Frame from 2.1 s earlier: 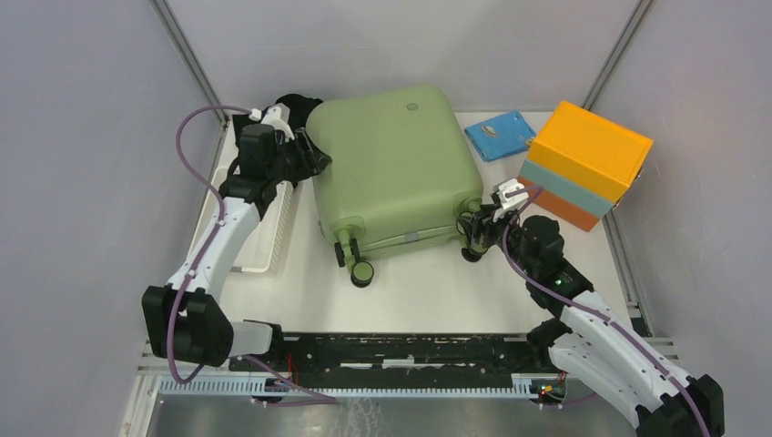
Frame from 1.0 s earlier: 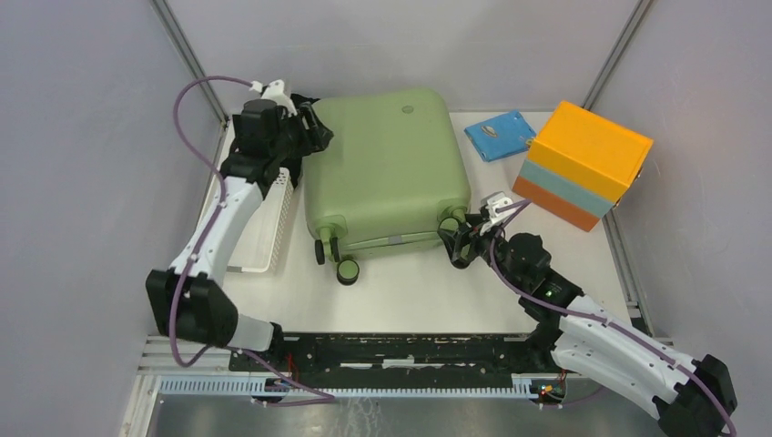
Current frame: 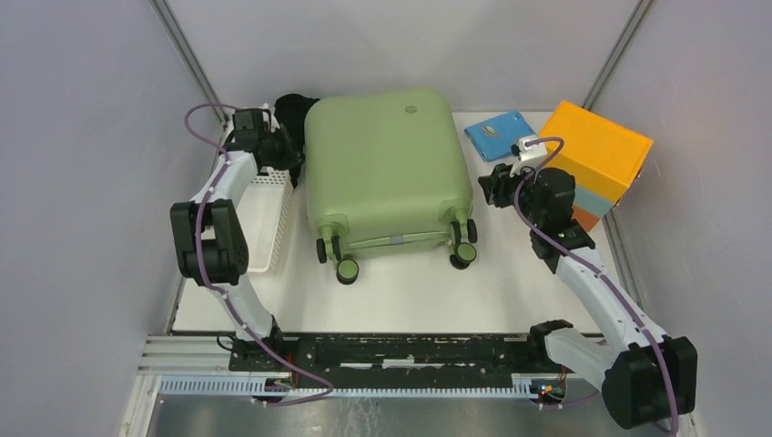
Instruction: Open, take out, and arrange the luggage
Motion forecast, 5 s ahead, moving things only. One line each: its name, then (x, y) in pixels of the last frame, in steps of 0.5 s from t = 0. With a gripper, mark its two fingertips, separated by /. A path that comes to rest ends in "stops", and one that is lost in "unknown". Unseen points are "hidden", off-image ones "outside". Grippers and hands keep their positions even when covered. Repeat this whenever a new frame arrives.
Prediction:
green hard-shell suitcase: (388, 175) (391, 171) (388, 172) (387, 173) (378, 165) (373, 160) (384, 146) stops
robot's left gripper: (306, 160)/(308, 159) (327, 137)/(330, 135) (311, 113)/(318, 109) (289, 124)/(302, 119) (311, 204)/(312, 204) (336, 220)/(337, 219) (337, 190)/(342, 189) (336, 215)/(343, 215) (343, 243)/(360, 243) (345, 238)/(364, 247) (345, 232)/(364, 243)
robot's right gripper: (479, 178)/(491, 174) (466, 204)/(477, 200) (446, 228)/(458, 219) (438, 241)/(448, 230) (408, 229)/(417, 218) (427, 237)/(438, 223) (435, 255)/(447, 242) (432, 262)/(445, 244) (427, 260)/(443, 237) (428, 260)/(444, 235) (431, 253)/(448, 228)

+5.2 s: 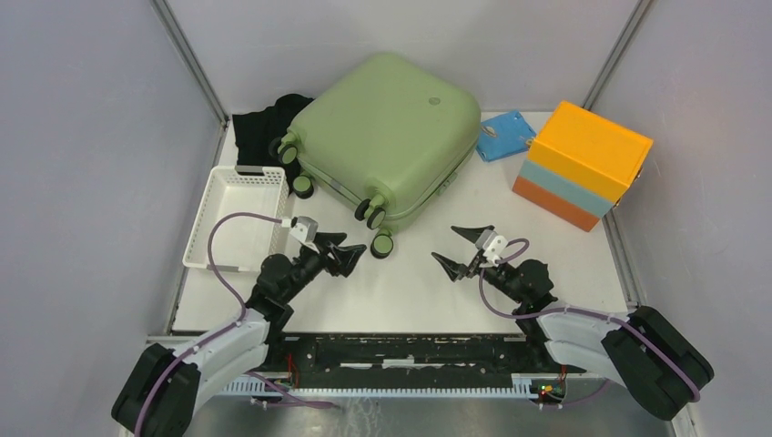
robot's left gripper: (346, 234)/(364, 244) (347, 231)/(365, 241) (336, 228)/(361, 238) (348, 236)/(370, 247) (357, 229)/(374, 238) (361, 215)/(375, 221) (369, 213)/(375, 216) (368, 213)/(376, 216) (368, 213)/(376, 217) (369, 215)/(375, 218) (368, 220)/(371, 221)

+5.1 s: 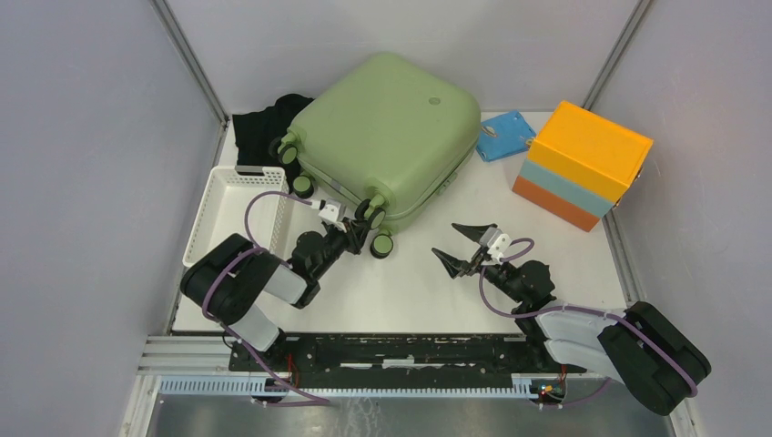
robot's left gripper: (368, 220)/(371, 221) (371, 219)/(375, 221) (376, 221)/(376, 221) (380, 225)/(380, 225) (385, 227)/(385, 227) (398, 232)/(398, 232) (401, 233)/(401, 233) (400, 233)/(400, 233) (402, 242)/(403, 242) (398, 242)/(400, 242) (381, 238)/(387, 241)
robot's right gripper: (432, 248)/(450, 225) (432, 249)/(450, 225) (432, 249)/(450, 226) (429, 254)/(446, 231) (425, 260)/(440, 236) stops

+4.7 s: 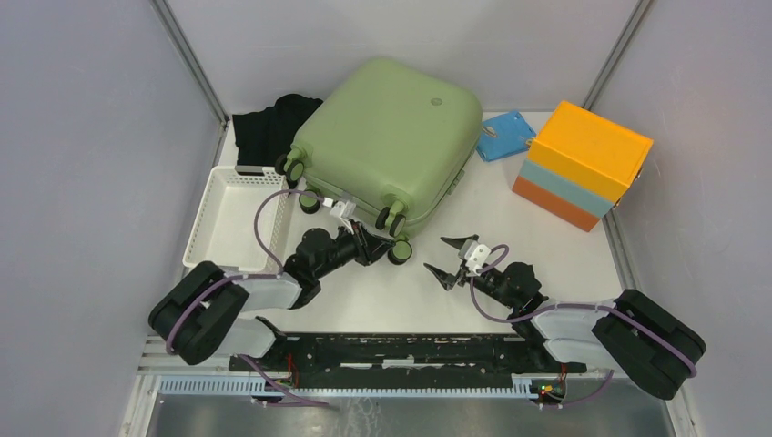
robot's left gripper: (391, 240)/(395, 241) (374, 238)/(384, 242) (355, 222)/(371, 226) (321, 211)/(344, 215) (307, 213)/(332, 216) (304, 212)/(328, 214) (303, 212)/(328, 214) (302, 211)/(327, 213) (302, 212)/(327, 214) (303, 214)/(329, 216) (282, 210)/(316, 207)
robot's right gripper: (423, 264)/(438, 239) (422, 265)/(437, 241) (416, 272)/(431, 251) (393, 260)/(413, 244) (383, 253)/(400, 243) (377, 239)/(393, 234) (384, 233)/(395, 230) (389, 231)/(389, 231) (399, 239)/(399, 239) (409, 241)/(409, 241) (411, 244)/(411, 244)

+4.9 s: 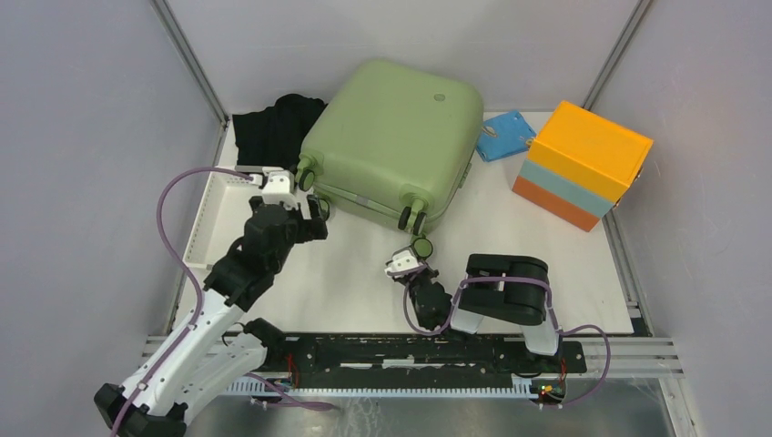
robot's left gripper: (287, 212)/(322, 210) (279, 196)/(311, 192) (285, 179)/(314, 180) (296, 177)/(312, 178) stops
robot's right gripper: (411, 244)/(411, 244) (413, 246)/(413, 246) (413, 246)/(413, 246) (420, 249)/(420, 249) (433, 249)/(436, 248) (413, 247)/(426, 238) (403, 236)/(416, 229) (408, 227)/(421, 222) (408, 224)/(419, 220) (414, 220)/(414, 220) (418, 222)/(418, 222)

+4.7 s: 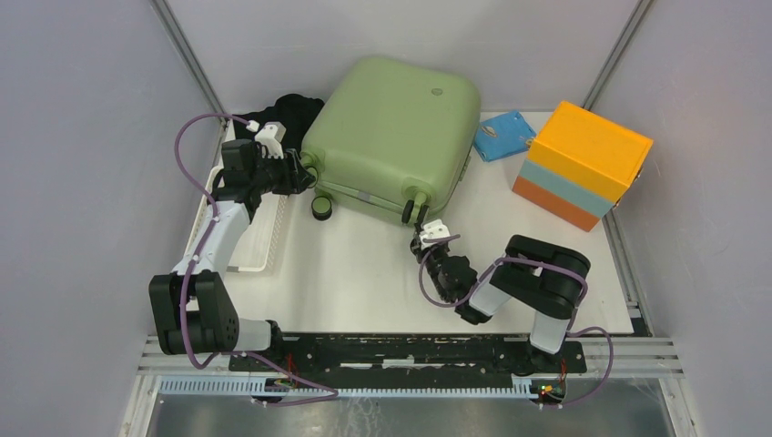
robot's right gripper: (416, 221)/(416, 221) (421, 222)/(421, 222) (432, 222)/(432, 222) (456, 215)/(456, 215) (434, 226)/(442, 221) (418, 223)/(426, 217) (417, 220)/(418, 220) (419, 224)/(427, 220) stops

